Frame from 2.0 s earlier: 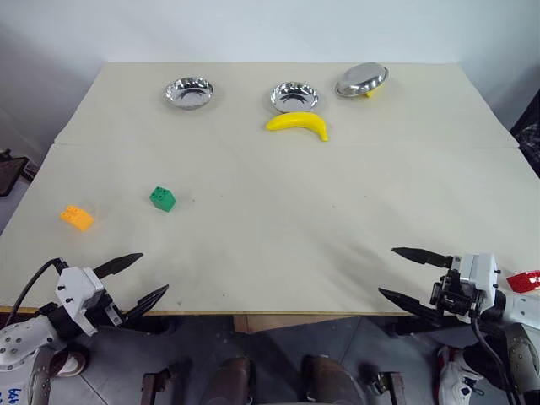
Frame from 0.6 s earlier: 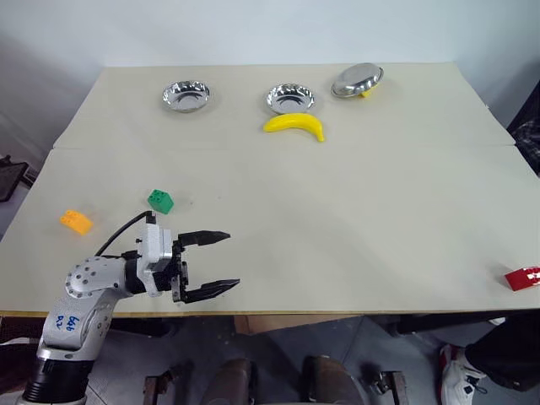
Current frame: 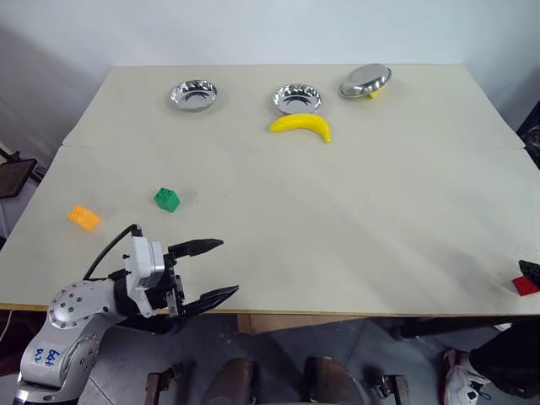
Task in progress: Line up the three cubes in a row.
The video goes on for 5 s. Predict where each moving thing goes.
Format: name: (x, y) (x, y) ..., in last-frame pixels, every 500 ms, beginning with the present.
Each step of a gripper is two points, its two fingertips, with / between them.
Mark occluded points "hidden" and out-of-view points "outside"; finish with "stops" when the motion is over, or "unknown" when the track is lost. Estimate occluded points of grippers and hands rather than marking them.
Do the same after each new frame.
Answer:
red toy brick: (530, 284) (526, 281) (509, 279) (433, 255) (371, 236) (365, 237) (359, 238) (362, 239) (368, 241) stops
green toy brick: (167, 200) (165, 201) (165, 201) (157, 203) (160, 201) (157, 202) (153, 202) (158, 201) (164, 199) stops
orange toy brick: (84, 218) (81, 219) (81, 219) (73, 224) (74, 221) (70, 222) (67, 224) (72, 222) (80, 218) stops
left gripper: (224, 242)/(239, 286) (226, 242)/(241, 287) (236, 244)/(246, 293) (226, 241)/(237, 287) (199, 251)/(214, 290) (192, 250)/(209, 289) (185, 249)/(204, 288) (132, 255)/(162, 279) (97, 250)/(133, 260) (154, 183)/(185, 194) (155, 194)/(174, 200)
right gripper: (538, 230)/(518, 261) (535, 247)/(505, 281) (508, 263)/(490, 275) (423, 244)/(416, 263) (358, 226)/(360, 246) (351, 216)/(355, 243) (344, 205)/(350, 240) (388, 215)/(384, 253) (428, 249)/(416, 288) (420, 240)/(406, 279) (419, 247)/(404, 286)

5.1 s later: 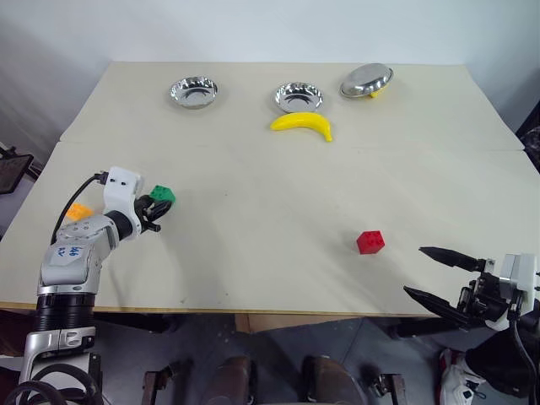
green toy brick: (163, 197) (225, 210) (291, 232) (316, 243) stops
orange toy brick: (82, 214) (82, 215) (83, 215) (81, 216) (78, 217) (80, 216) (84, 213) (81, 215) (72, 219) (95, 219) (217, 235)
left gripper: (155, 197)/(172, 202) (217, 205)/(230, 216) (286, 223)/(292, 240) (304, 220)/(307, 244) (283, 192)/(284, 227) (181, 172)/(200, 207) (48, 250)/(90, 255) (22, 235)/(67, 235) (50, 207)/(86, 212) (86, 215)/(106, 222) (217, 224)/(222, 246)
right gripper: (418, 249)/(403, 287) (436, 260)/(418, 298) (457, 273)/(437, 312) (460, 273)/(439, 312) (445, 262)/(426, 300) (410, 236)/(397, 276) (376, 223)/(371, 269) (376, 224)/(370, 267) (373, 224)/(365, 267) (386, 226)/(376, 269) (432, 247)/(421, 292)

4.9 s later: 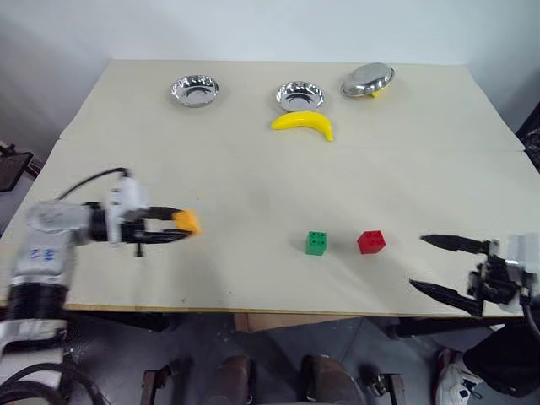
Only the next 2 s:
orange toy brick: (186, 223) (239, 236) (266, 236) (264, 237) (259, 237)
left gripper: (185, 212)/(192, 234) (239, 224)/(243, 246) (267, 225)/(270, 246) (263, 225)/(267, 249) (232, 220)/(235, 256)
right gripper: (419, 237)/(409, 281) (439, 257)/(426, 300) (448, 268)/(431, 311) (442, 268)/(426, 311) (438, 266)/(422, 305)

